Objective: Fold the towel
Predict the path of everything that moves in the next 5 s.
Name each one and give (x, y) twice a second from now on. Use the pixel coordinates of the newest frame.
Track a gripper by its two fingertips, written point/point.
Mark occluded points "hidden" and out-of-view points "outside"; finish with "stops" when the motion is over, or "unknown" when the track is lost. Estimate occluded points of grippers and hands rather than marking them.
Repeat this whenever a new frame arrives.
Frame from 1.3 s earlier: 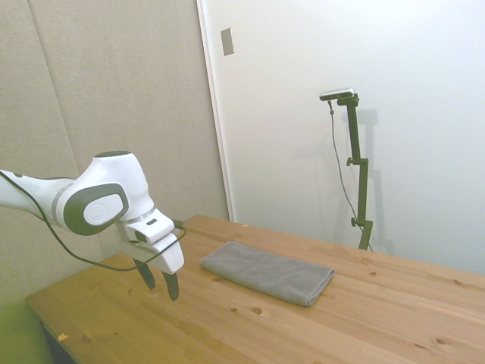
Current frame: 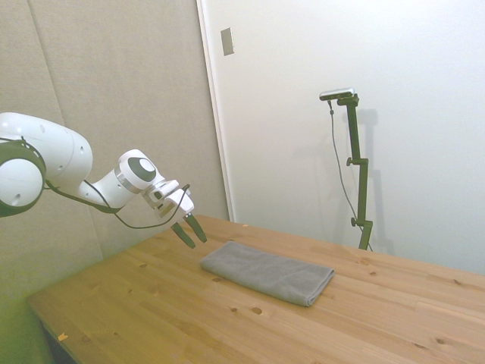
gray towel: (268, 272) (268, 272) (268, 272) (268, 272) (268, 272) (268, 272) (268, 272) (267, 269) (267, 266) (273, 266) (281, 267)
gripper: (203, 240)/(193, 245) (213, 238)/(205, 244) (211, 238)/(205, 248) (215, 241)/(210, 252) (223, 244)/(217, 255) (224, 245)/(218, 256) (224, 247)/(219, 255) (223, 244)/(222, 245) (230, 226)/(230, 226) (246, 222)/(246, 222) (279, 238)/(279, 238)

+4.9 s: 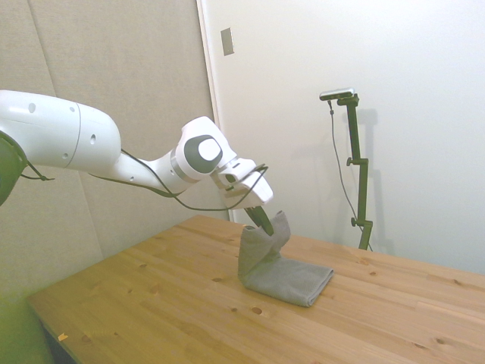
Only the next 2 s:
gray towel: (279, 266) (289, 272) (300, 277) stops
gripper: (272, 234)/(272, 234) (298, 251)/(298, 251) (316, 261)/(316, 261) (321, 259)/(317, 257) (252, 249)/(240, 244)

